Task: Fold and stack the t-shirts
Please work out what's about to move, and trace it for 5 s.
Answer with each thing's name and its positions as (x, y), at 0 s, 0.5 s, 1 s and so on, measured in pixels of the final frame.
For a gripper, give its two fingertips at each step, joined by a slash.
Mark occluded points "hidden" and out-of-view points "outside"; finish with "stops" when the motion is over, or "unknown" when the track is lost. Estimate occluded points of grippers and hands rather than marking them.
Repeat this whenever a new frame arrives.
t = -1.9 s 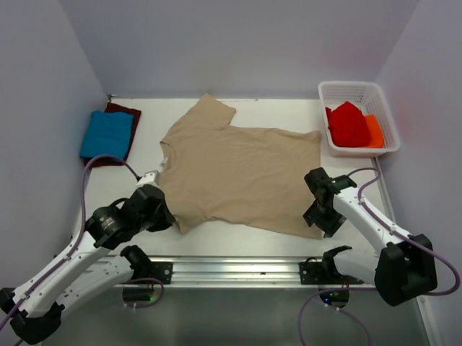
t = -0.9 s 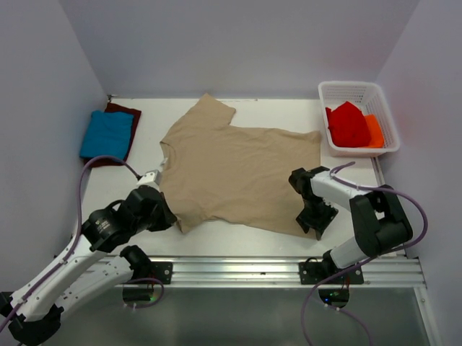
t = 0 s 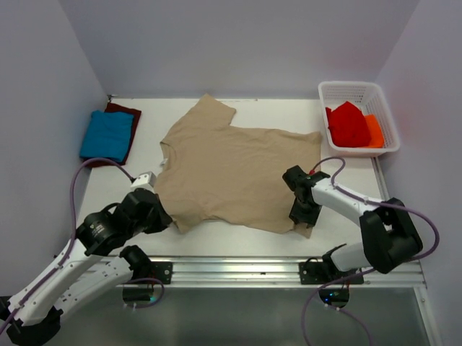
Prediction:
robot's left gripper: (171, 219)/(171, 219) (169, 219)/(169, 219) (168, 219)/(168, 219) (169, 219)/(170, 219) (171, 217)/(171, 217) (173, 215)/(174, 215) (171, 215)/(172, 215) (171, 215)/(172, 215) (171, 214)/(172, 214) (164, 205)/(164, 205) (159, 201)/(159, 201)
robot's right gripper: (297, 222)/(307, 226) (291, 215)/(299, 218) (288, 199)/(300, 204) (298, 221)/(310, 226) (311, 221)/(323, 228) (307, 226)/(319, 233) (302, 220)/(315, 225) (293, 223)/(313, 226) (290, 239)/(309, 240) (290, 234)/(310, 236) (301, 237)/(320, 241)

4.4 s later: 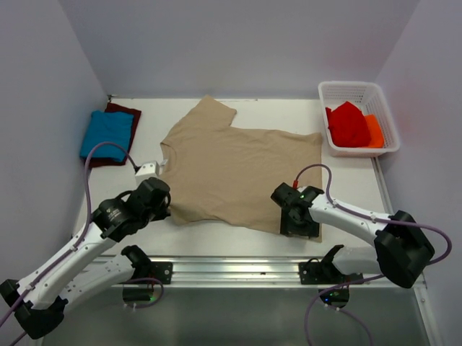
tan t-shirt: (235, 173) (235, 172) (235, 171) (235, 171) (235, 170) (234, 167) (233, 161) (233, 159) stops
robot's left gripper: (165, 206)/(165, 206) (159, 201)/(159, 201) (157, 201)/(157, 201) (154, 204)/(154, 204) (153, 204)/(153, 204) (159, 202)/(159, 202) (158, 179)/(158, 179) (160, 168)/(160, 168) (161, 155)/(161, 155) (166, 152)/(166, 152) (168, 148)/(169, 148)
robot's right gripper: (289, 234)/(308, 236) (301, 236)/(321, 241) (301, 237)/(314, 239) (302, 234)/(305, 234) (301, 229)/(301, 229) (300, 199)/(300, 199) (312, 194)/(312, 194) (307, 194)/(307, 194) (308, 184)/(308, 184) (310, 182)/(310, 182) (306, 179)/(317, 180)

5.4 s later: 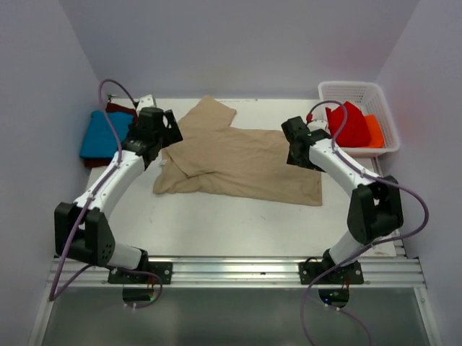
robot's left gripper: (152, 141)/(176, 133) (175, 172)/(181, 171) (181, 179)/(185, 178) (179, 179)/(186, 177) (183, 176)/(195, 171) (192, 174)/(198, 170) (195, 153)/(197, 152) (202, 154)/(213, 149) (193, 155)/(202, 151) (190, 173)/(190, 173) (188, 178)/(188, 178)
robot's right gripper: (301, 164)/(325, 168) (313, 179)/(313, 179) (316, 195)/(316, 195) (320, 193)/(320, 193) (283, 184)/(283, 184) (286, 206)/(286, 206) (285, 205)/(285, 205) (286, 205)/(286, 205) (289, 204)/(289, 204) (301, 185)/(301, 185) (309, 180)/(309, 180)

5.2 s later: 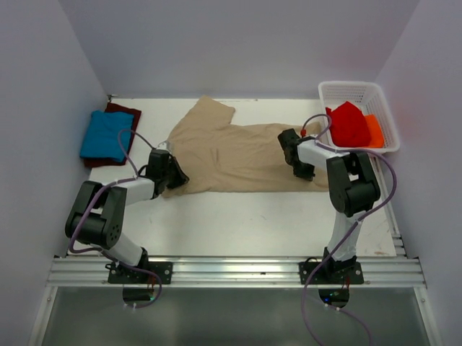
tan t-shirt: (240, 152) (237, 153) (231, 159) (228, 166) (227, 168) (226, 168) (222, 172) (216, 179) stops
robot's left gripper: (187, 178)/(187, 178) (183, 169)/(183, 169) (177, 167)/(177, 167) (160, 189)/(160, 189) (165, 186)/(165, 186) (173, 167)/(173, 167) (167, 183)/(167, 183) (158, 206)/(158, 206) (157, 206)/(157, 206) (154, 133)/(170, 124) (172, 126)/(186, 120)
robot's right gripper: (312, 178)/(312, 178) (297, 187)/(297, 187) (281, 203)/(281, 203) (280, 207)/(280, 207) (281, 210)/(281, 210) (281, 210)/(281, 210) (281, 210)/(281, 210) (289, 210)/(289, 210) (294, 209)/(294, 209) (268, 167)/(293, 165) (270, 169)/(296, 168)

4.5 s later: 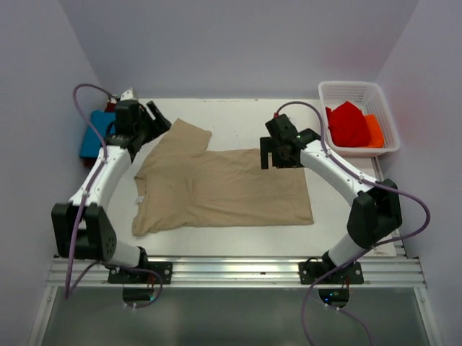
robot's left gripper: (155, 133)/(170, 124) (172, 126)/(186, 120) (173, 117)/(184, 112) (177, 122)/(180, 120) (178, 125)/(178, 125) (176, 120)/(176, 120) (177, 120)/(177, 120) (177, 123)/(177, 123) (177, 122)/(177, 122) (177, 129)/(177, 129) (176, 129)/(176, 129)
robot's right gripper: (268, 167)/(293, 165) (270, 169)/(296, 168) (274, 174)/(300, 173) (277, 175)/(299, 174) (301, 174)/(301, 174) (283, 143)/(303, 146) (299, 148)/(310, 151) (299, 157)/(305, 159) (297, 157)/(301, 158) (293, 154)/(298, 156) (291, 137)/(304, 141)

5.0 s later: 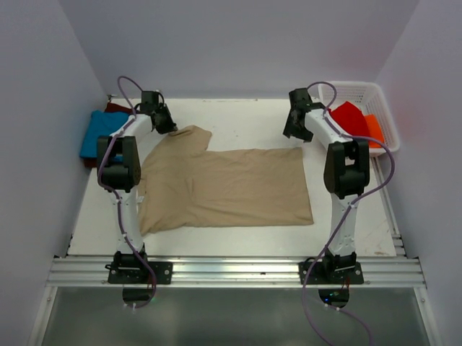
tan t-shirt: (217, 182) (217, 182) (217, 183) (218, 183) (219, 187) (221, 194) (222, 198) (222, 199) (222, 200) (222, 201) (220, 204)
robot's left gripper: (176, 129)/(176, 129) (177, 129)/(177, 129) (177, 129)/(177, 129) (172, 127)/(172, 127) (163, 126)/(163, 126) (156, 161)/(156, 161) (150, 173)/(150, 173) (146, 179)/(146, 179) (144, 182)/(144, 182) (142, 185)/(142, 185) (136, 184)/(136, 184)
robot's right gripper: (291, 137)/(304, 141) (293, 150)/(303, 152) (300, 156)/(300, 156) (301, 148)/(301, 148) (303, 151)/(303, 151) (306, 171)/(306, 171) (305, 182)/(305, 182) (297, 180)/(318, 184) (301, 186)/(313, 190) (302, 180)/(315, 186) (303, 197)/(310, 202)

